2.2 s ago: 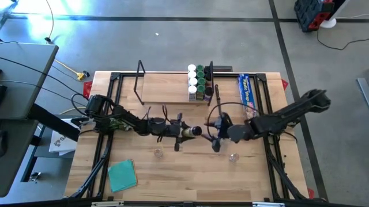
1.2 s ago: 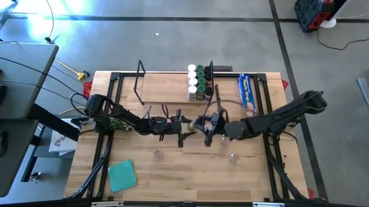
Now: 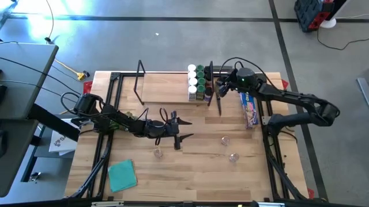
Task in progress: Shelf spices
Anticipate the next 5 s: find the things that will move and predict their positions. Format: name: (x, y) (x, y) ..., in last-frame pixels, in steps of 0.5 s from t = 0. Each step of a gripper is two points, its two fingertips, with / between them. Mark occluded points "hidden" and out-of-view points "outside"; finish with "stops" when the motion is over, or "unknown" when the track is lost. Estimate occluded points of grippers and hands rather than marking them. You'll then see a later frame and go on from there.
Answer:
black-capped spice bottle: (222, 83) (224, 87) (227, 90) (227, 90) (229, 93) (234, 104) (234, 107) (230, 106) (228, 100) (230, 98) (228, 94)
robot's right gripper: (216, 81)/(220, 78) (216, 84)/(220, 80) (222, 92)/(227, 88) (220, 89)/(225, 84) (220, 91)/(225, 85) (232, 103)/(236, 96) (237, 113)/(239, 106) (234, 108)/(238, 104) (224, 95)/(233, 92) (226, 96)/(233, 95) (226, 96)/(230, 94)

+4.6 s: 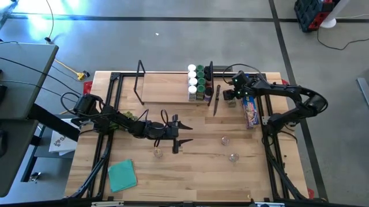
black-capped spice bottle: (230, 98) (227, 93) (225, 89) (223, 86) (221, 83) (220, 121) (216, 167) (225, 179) hidden hidden hidden
robot's left gripper: (193, 129)/(193, 139) (193, 129)/(193, 139) (193, 128)/(193, 138) (194, 125)/(195, 135) (183, 114)/(186, 124) (184, 113)/(186, 123) (194, 127)/(193, 137) (185, 127)/(185, 137) (181, 136)/(180, 146) (179, 142)/(178, 152) (178, 142)/(178, 152)
robot's right gripper: (227, 96)/(233, 95) (225, 92)/(229, 91) (220, 85)/(223, 82) (218, 88)/(221, 84) (220, 86)/(222, 81) (218, 111)/(218, 105) (202, 120)/(203, 117) (214, 177)/(211, 170) outside/(230, 196) (245, 195)/(239, 183) (271, 206)/(269, 194)

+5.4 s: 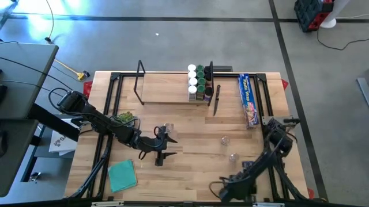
black-capped spice bottle: hidden hidden hidden (213, 172) (210, 171) (209, 171) (206, 171) (201, 169) (196, 150) hidden (195, 141)
robot's left gripper: (178, 143)/(177, 153) (177, 143)/(177, 153) (177, 150)/(175, 160) (178, 152)/(176, 162) (192, 161)/(189, 171) (207, 165)/(200, 174) (209, 165)/(201, 174) (202, 166)/(197, 172) (191, 141)/(187, 148) (193, 132)/(189, 141) (191, 132)/(187, 142)
robot's right gripper: (257, 186)/(257, 178) (236, 184)/(235, 176) (219, 206)/(225, 197) (219, 187)/(223, 176) (215, 189)/(220, 178) (211, 187)/(218, 178) (210, 183)/(213, 177) (214, 178)/(217, 173) (222, 170)/(226, 165) (223, 172)/(227, 167) (216, 167)/(220, 161)

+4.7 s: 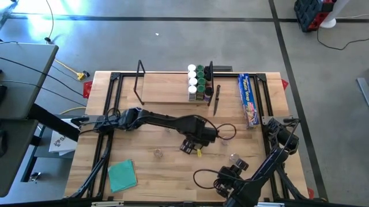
robot's left gripper: (197, 131)/(192, 141) (187, 134)/(183, 144) (158, 125)/(159, 136) (152, 127)/(154, 138) (153, 127)/(155, 138) (154, 128)/(155, 139) (160, 129)/(161, 140) stops
robot's right gripper: (223, 172)/(227, 167) (209, 162)/(214, 153) (186, 145)/(190, 134) (186, 143)/(191, 133) (191, 141)/(193, 134) (188, 138)/(191, 131) (190, 135)/(193, 129) (187, 137)/(190, 130) (188, 137)/(191, 130) (188, 141)/(192, 132) (187, 144)/(189, 134)

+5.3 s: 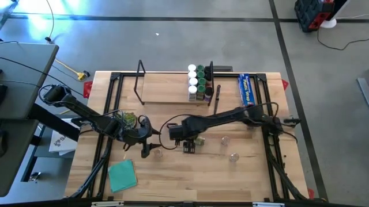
black-capped spice bottle: (195, 140) (195, 139) (194, 140) (194, 138) (195, 134) (196, 134) (198, 135) (198, 135) (203, 131) (216, 114) (225, 93)
robot's left gripper: (161, 134)/(162, 145) (160, 134)/(161, 145) (160, 136)/(160, 147) (161, 133)/(162, 144) (161, 133)/(162, 144) (161, 133)/(162, 144) (161, 134)/(162, 145) (161, 134)/(162, 145) (161, 134)/(162, 145) (162, 133)/(163, 144) (168, 120)/(170, 132)
robot's right gripper: (188, 143)/(189, 132) (189, 142)/(190, 133) (185, 144)/(186, 137) (188, 138)/(190, 131) (188, 133)/(190, 127) (188, 136)/(192, 127) (190, 134)/(193, 124) (193, 137)/(196, 128) (194, 136)/(196, 129) (213, 113)/(217, 108) (219, 87)/(223, 82)

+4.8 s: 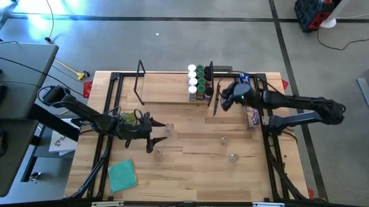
black-capped spice bottle: (227, 95) (223, 90) (220, 91) (210, 74) (212, 74) (226, 89) (227, 98) (226, 99) stops
robot's left gripper: (166, 126)/(167, 138) (169, 116)/(171, 128) (170, 115)/(172, 126) stops
robot's right gripper: (221, 95)/(226, 91) (219, 86)/(223, 82) (220, 92)/(225, 86) (205, 73)/(209, 67) (206, 69)/(211, 62) (221, 83)/(226, 78) (222, 97)/(226, 92) (221, 100)/(225, 94) (221, 100)/(226, 92) (224, 105)/(228, 98) (222, 106)/(226, 99)

